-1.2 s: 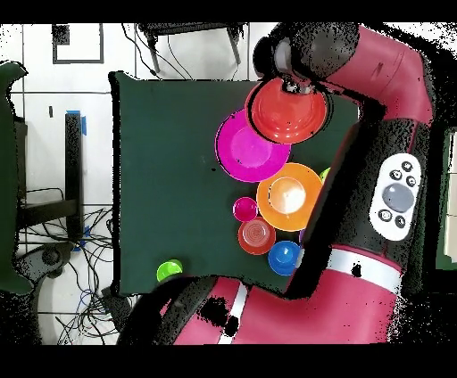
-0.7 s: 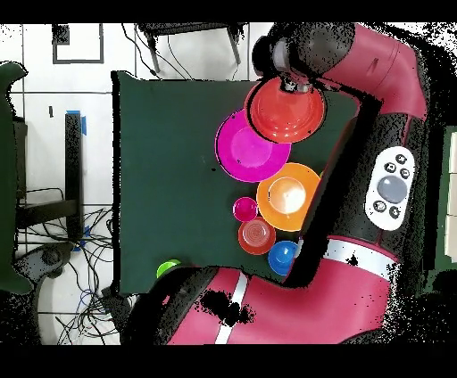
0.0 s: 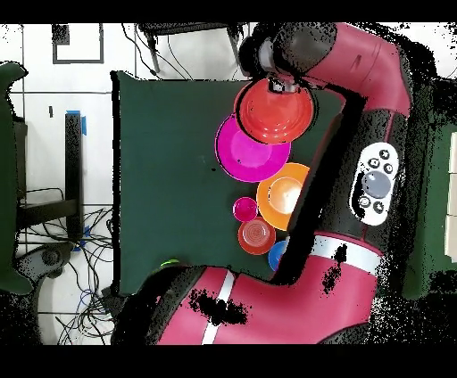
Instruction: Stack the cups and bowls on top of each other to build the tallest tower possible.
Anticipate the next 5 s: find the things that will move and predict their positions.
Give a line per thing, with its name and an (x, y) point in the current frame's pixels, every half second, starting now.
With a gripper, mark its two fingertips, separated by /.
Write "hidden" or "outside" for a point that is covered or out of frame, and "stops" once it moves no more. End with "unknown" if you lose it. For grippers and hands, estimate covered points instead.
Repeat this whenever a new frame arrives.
red bowl: (274, 110) (260, 116) (256, 122) (255, 123) (254, 125) (253, 126) (253, 125) (251, 121) (248, 117) (241, 111) (235, 106)
large magenta bowl: (253, 145) (253, 145) (253, 145) (253, 145) (253, 145) (253, 145) (253, 144) (253, 141) (251, 137) (247, 131) (245, 126)
gripper: (285, 77)/(285, 77) (269, 84)/(269, 84) (264, 91)/(264, 91) (263, 94)/(263, 94) (261, 95)/(261, 95) (258, 96)/(258, 96) (257, 95)/(257, 95) (255, 93)/(255, 93) (249, 87)/(249, 87) (243, 81)/(243, 81) (237, 74)/(237, 74)

